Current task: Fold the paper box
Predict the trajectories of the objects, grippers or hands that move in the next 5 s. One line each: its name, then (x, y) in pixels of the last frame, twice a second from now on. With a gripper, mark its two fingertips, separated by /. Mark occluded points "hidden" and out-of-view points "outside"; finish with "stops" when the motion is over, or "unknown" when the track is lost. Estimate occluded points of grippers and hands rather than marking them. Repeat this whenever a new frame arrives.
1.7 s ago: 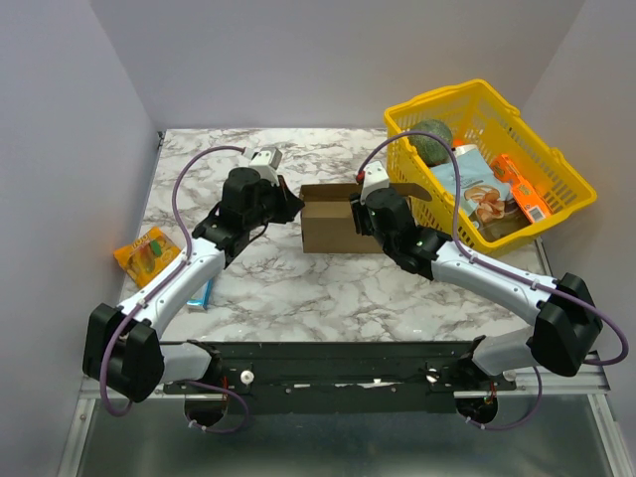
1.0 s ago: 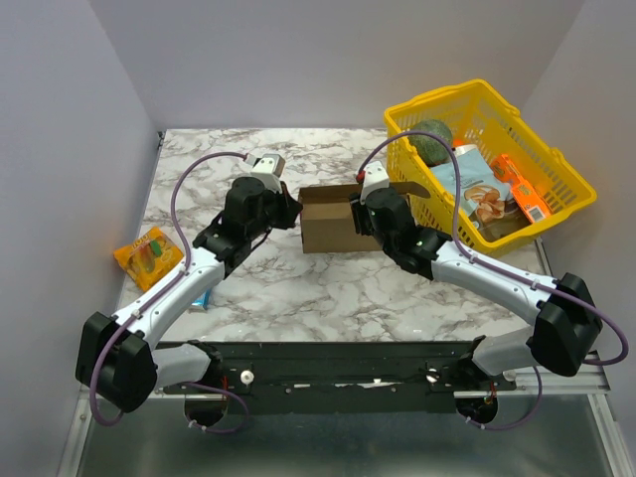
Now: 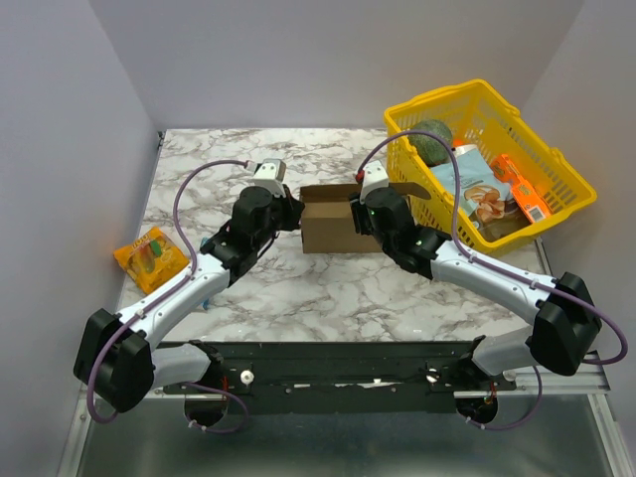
robot's left gripper: (303, 209)/(303, 209) (302, 207)/(302, 207) (302, 208)/(302, 208) (299, 211)/(305, 212) (282, 213)/(309, 217) (281, 204)/(298, 211) (287, 203)/(297, 207) (295, 202)/(300, 205) (296, 205)/(296, 205) (285, 198)/(303, 207) (286, 191)/(300, 198)

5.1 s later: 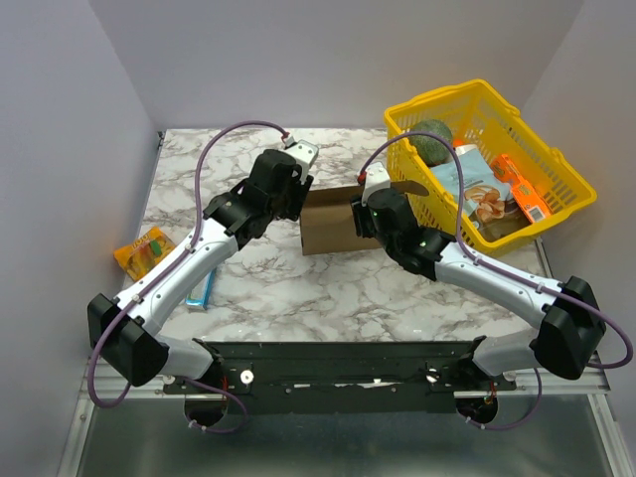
robot's left gripper: (285, 193)/(300, 201) (287, 202)/(295, 206) (299, 206)/(299, 206) (304, 203)/(304, 203) (307, 203)/(307, 203) stops
robot's right gripper: (353, 214)/(367, 209) (354, 214)/(367, 209) (354, 214)/(367, 209) (354, 214)/(367, 208) (356, 214)/(369, 209) (356, 214)/(369, 208) (357, 214)/(370, 208) (357, 214)/(371, 208) (357, 214)/(371, 209) (358, 214)/(371, 209) (369, 230)/(394, 220)

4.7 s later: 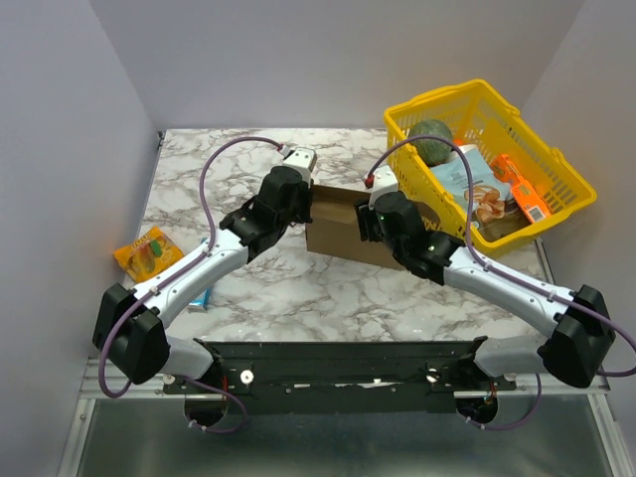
robot's right gripper: (358, 219)/(376, 212) (390, 237)/(420, 227) (418, 238)/(445, 231) (420, 228)/(442, 222) (421, 228)/(434, 224) (424, 229)/(424, 229) (417, 218)/(417, 218) (415, 213)/(415, 213) stops

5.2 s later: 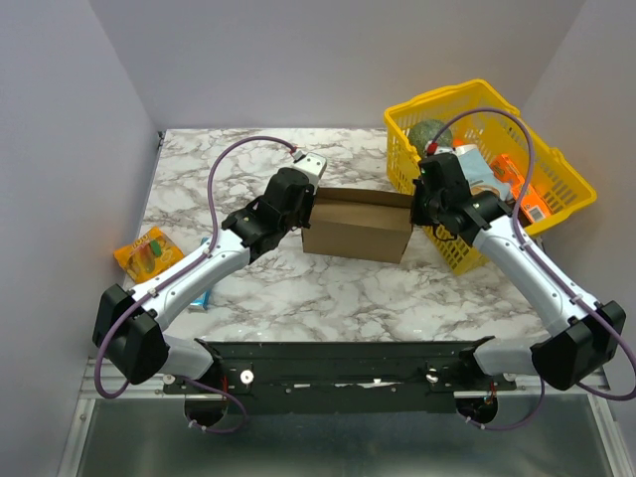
brown cardboard box: (358, 225) (358, 225) (358, 226) (355, 230) (359, 240) (359, 241) (358, 245) stops
robot's left gripper: (308, 208)/(308, 208) (308, 208)/(308, 208) (308, 208)/(308, 208) (307, 209)/(307, 209) (314, 213)/(314, 213) (314, 213)/(314, 213) (314, 213)/(314, 213) (316, 215)/(316, 215) (295, 230)/(319, 245) (290, 200)/(316, 205) (312, 182)/(334, 182)
robot's right gripper: (411, 214)/(411, 214) (411, 213)/(411, 213) (411, 218)/(411, 218) (407, 228)/(409, 228) (395, 239)/(427, 236) (399, 237)/(429, 227) (383, 230)/(404, 215) (376, 236)/(379, 233) stops

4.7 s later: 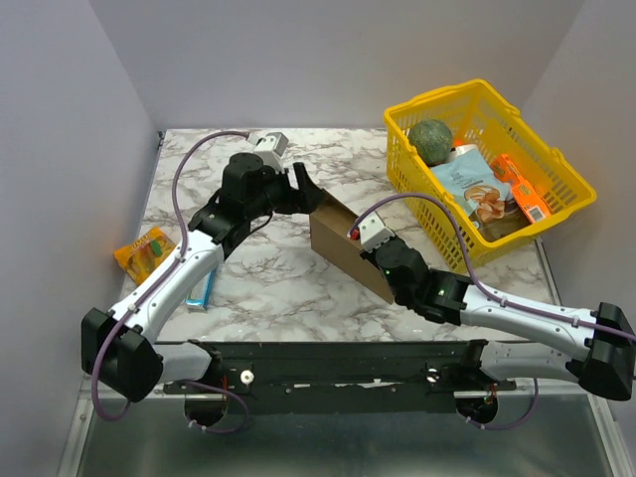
brown cardboard box: (354, 246) (354, 248) (353, 249) (351, 252) (349, 256) (348, 259) stops
robot's left gripper: (301, 191)/(325, 193) (316, 180)/(335, 180) (316, 190)/(327, 191) (313, 193)/(322, 196) (312, 193)/(320, 196) (313, 194)/(320, 196) (313, 194)/(320, 197) (310, 196)/(317, 198) (306, 203)/(313, 205) (302, 206)/(309, 208) (303, 211)/(306, 212)
robot's right gripper: (381, 234)/(381, 234) (380, 235)/(381, 234) (377, 237)/(381, 234) (369, 242)/(390, 230) (367, 258)/(396, 240) (377, 261)/(389, 254) (375, 268)/(379, 266) (368, 272)/(371, 271) (366, 277)/(369, 276) stops

